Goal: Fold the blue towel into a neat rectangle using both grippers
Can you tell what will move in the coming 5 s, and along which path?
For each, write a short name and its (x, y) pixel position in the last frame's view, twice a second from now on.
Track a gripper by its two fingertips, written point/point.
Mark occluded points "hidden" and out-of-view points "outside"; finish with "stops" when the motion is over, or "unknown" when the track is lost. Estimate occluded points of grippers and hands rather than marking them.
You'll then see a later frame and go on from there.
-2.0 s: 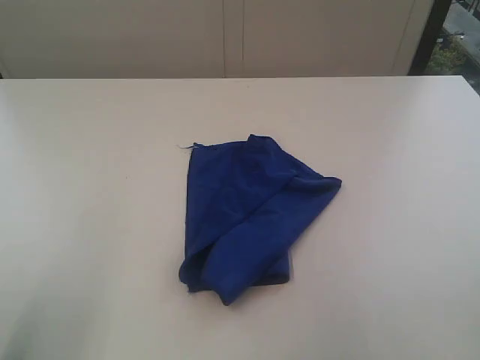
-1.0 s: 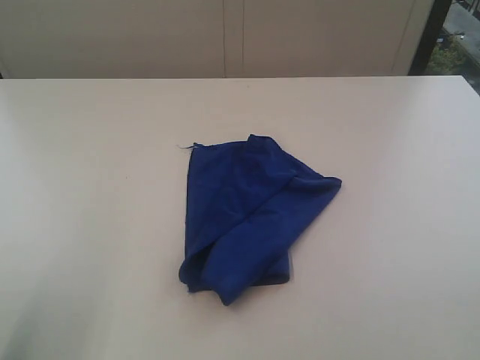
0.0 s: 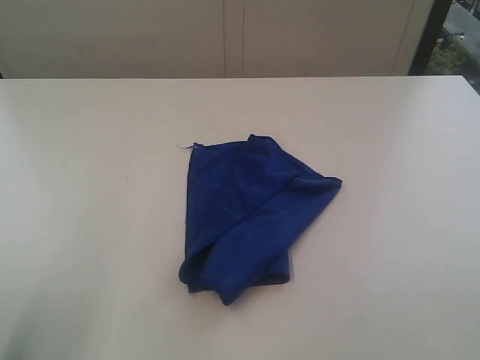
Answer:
robot's right gripper: outside (455, 178)/(455, 178) (375, 152)/(375, 152) (309, 145)/(309, 145) (289, 166)/(303, 177) (273, 165)/(286, 177) (280, 166)/(281, 167) (300, 142)/(300, 142) (313, 154)/(313, 154) (313, 150)/(314, 150) (313, 150)/(314, 150)

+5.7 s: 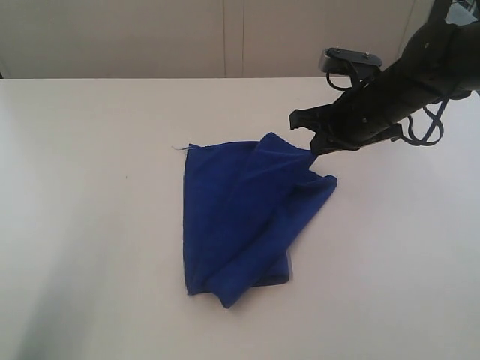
blue towel: (246, 210) (247, 209) (247, 209) (247, 209) (247, 209) (247, 209) (248, 209) (248, 210) (243, 197) (237, 185) (235, 172)
robot's left gripper: outside outside (28, 159)/(31, 159) (142, 135)/(144, 135) (187, 143)/(189, 143) (186, 151)/(206, 149) (194, 152)/(214, 151) (202, 154)/(205, 154) (188, 116)/(191, 116) (146, 64)/(149, 64) (74, 36)/(77, 37)
robot's right gripper: (313, 150)/(314, 150) (317, 139)/(317, 139) (318, 148)/(318, 148) (318, 148)/(318, 148) (316, 159)/(317, 159) (317, 155)/(317, 155) (317, 153)/(317, 154) (317, 153)/(317, 153) (325, 135)/(325, 135) (358, 105)/(359, 105) (416, 72)/(416, 72)

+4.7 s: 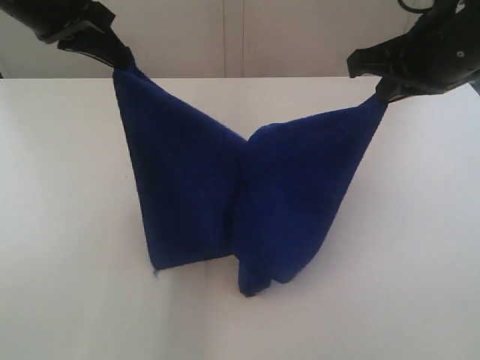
blue towel: (235, 180) (236, 167) (238, 195) (240, 250) (242, 281) (238, 258) (234, 236) (232, 227) stops
robot's left gripper: (123, 60)/(126, 60) (48, 22)/(51, 23) outside outside (53, 170)/(57, 170) (51, 140)/(54, 140) (62, 143)/(65, 143) (48, 145)/(51, 145) (49, 143)/(52, 142) (36, 145)/(65, 141) (30, 150)/(39, 150)
robot's right gripper: (382, 95)/(382, 95) (435, 60)/(436, 60) outside outside (417, 155)/(418, 155) (424, 133)/(425, 133) (403, 138)/(404, 138) (410, 141)/(411, 141) (405, 136)/(406, 136) (396, 137)/(420, 140) (438, 127)/(438, 127)

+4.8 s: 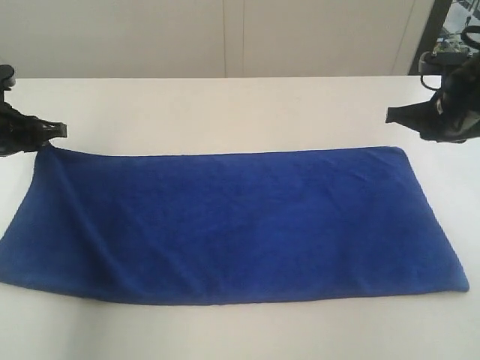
robot's left gripper: (30, 142)/(56, 140) (21, 166)/(24, 167) (18, 219)/(21, 219) (19, 245)/(22, 245) (17, 249)/(20, 249) (9, 255)/(12, 256) (9, 252)/(12, 252) (5, 236)/(8, 236) outside outside outside
robot's right gripper: (423, 137)/(435, 138) (427, 143)/(427, 143) (390, 169)/(390, 169) (384, 184)/(384, 184) (384, 185)/(384, 185) (384, 185)/(384, 185) (384, 185)/(384, 185) (391, 166)/(391, 166) (405, 213)/(405, 213) (400, 214)/(401, 214) (400, 214)/(400, 214)

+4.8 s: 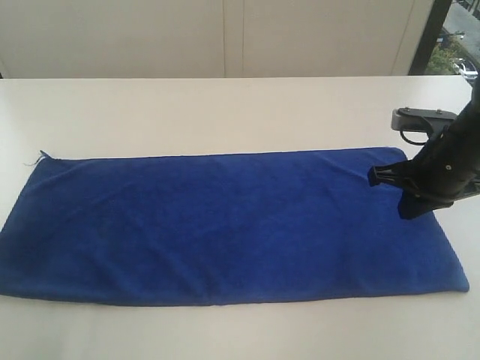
blue towel: (229, 229) (229, 229) (229, 229) (229, 229) (229, 229) (229, 229) (229, 229) (231, 228) (239, 226) (246, 223) (246, 223)
robot's left gripper: outside outside outside outside outside outside outside outside (17, 218)/(21, 216) (20, 217)/(26, 212) (14, 233)/(41, 216)

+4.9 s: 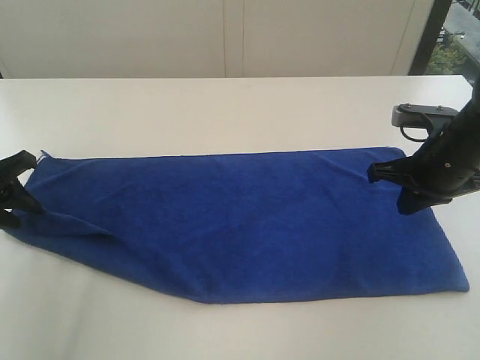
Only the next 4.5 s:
blue towel: (246, 223) (246, 223) (242, 224) (236, 227) (229, 229) (226, 230) (224, 230) stops
robot's left gripper: (13, 231)/(39, 213) (19, 230)/(46, 217) (34, 229)/(54, 220) (37, 233)/(41, 232) outside outside outside outside outside outside
robot's right gripper: (399, 210)/(399, 210) (399, 210)/(400, 210) (399, 210)/(400, 210) (399, 210)/(399, 210) (399, 210)/(400, 210) (399, 210)/(399, 210) (398, 210)/(398, 210) (398, 210)/(398, 210) (400, 161)/(400, 161) (389, 149)/(389, 149)

